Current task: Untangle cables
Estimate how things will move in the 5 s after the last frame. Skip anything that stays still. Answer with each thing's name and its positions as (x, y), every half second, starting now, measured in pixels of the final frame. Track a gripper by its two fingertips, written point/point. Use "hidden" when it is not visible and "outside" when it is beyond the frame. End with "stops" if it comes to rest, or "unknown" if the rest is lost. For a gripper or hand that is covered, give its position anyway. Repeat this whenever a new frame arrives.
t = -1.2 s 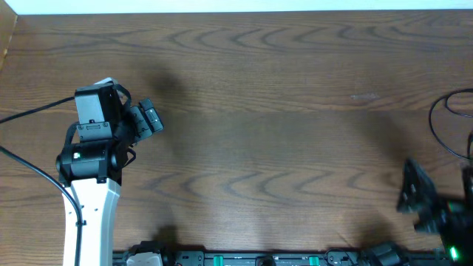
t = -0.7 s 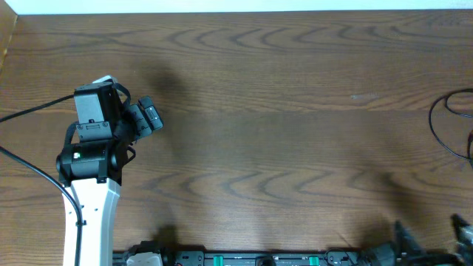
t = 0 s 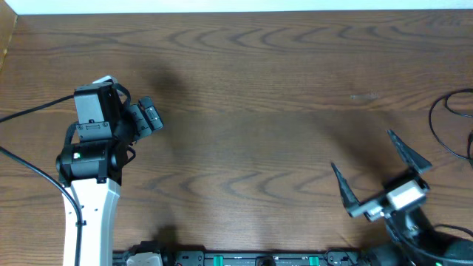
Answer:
robot's left gripper: (112, 124)/(150, 108) (112, 124)/(151, 108) (113, 124)/(150, 108) (118, 120)/(155, 106) (119, 115)/(156, 101) (116, 103)/(154, 90) (114, 101)/(154, 91) (117, 154)/(158, 148) (123, 170)/(162, 162) (129, 143)/(167, 141) (131, 141)/(172, 144)
robot's right gripper: (333, 161)/(384, 131) (312, 159)/(351, 135) (308, 170)/(342, 149) (310, 171)/(344, 150) (312, 169)/(347, 150) (343, 152)/(386, 143) stops

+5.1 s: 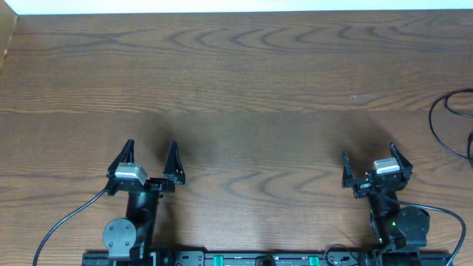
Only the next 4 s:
robot's left gripper: (133, 142)/(173, 144) (139, 151)/(176, 150) stops

